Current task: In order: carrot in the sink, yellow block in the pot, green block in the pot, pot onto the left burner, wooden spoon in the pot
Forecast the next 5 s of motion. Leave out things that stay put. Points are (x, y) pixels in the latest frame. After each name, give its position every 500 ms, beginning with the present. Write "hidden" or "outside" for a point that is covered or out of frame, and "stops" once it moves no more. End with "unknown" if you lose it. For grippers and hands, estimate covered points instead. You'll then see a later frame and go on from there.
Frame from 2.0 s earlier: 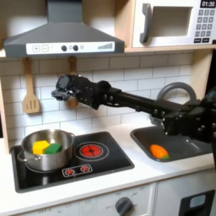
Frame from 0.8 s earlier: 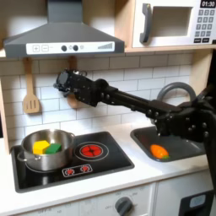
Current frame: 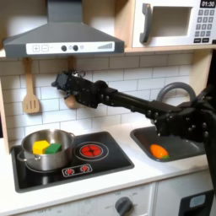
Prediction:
wooden spoon: (72, 83) (73, 82) (75, 81) (75, 82) (71, 90) (67, 97) (61, 105) (50, 113) (44, 117) (39, 120) (35, 123)
yellow block: (41, 148) (41, 148) (41, 148) (41, 148) (41, 148) (41, 148) (41, 148) (41, 148) (40, 148) (38, 147) (36, 146)
gripper: (69, 83) (70, 83) (72, 78) (72, 77) (74, 89) (73, 102) (55, 110) (47, 116) (41, 122) (37, 125) (30, 125)

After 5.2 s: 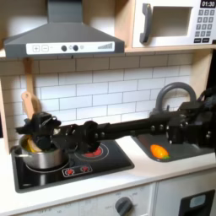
wooden spoon: (33, 124) (47, 123) (51, 123) (40, 122) (36, 123) (44, 128) (47, 135) (49, 135) (52, 135) stops
yellow block: (35, 146) (41, 142) (44, 140) (38, 142) (34, 142) (38, 140) (41, 140) stops
green block: (50, 151) (49, 149) (44, 149) hidden hidden (33, 146) stops
gripper: (31, 123) (46, 118) (51, 121) (39, 122) (31, 124) (42, 124) (46, 123) (54, 114) (76, 99) (90, 96) (101, 96)

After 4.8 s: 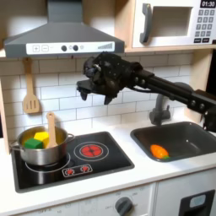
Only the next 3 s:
gripper: (95, 95) (108, 92) (108, 92) (110, 91) (124, 86) (138, 79) (139, 80)

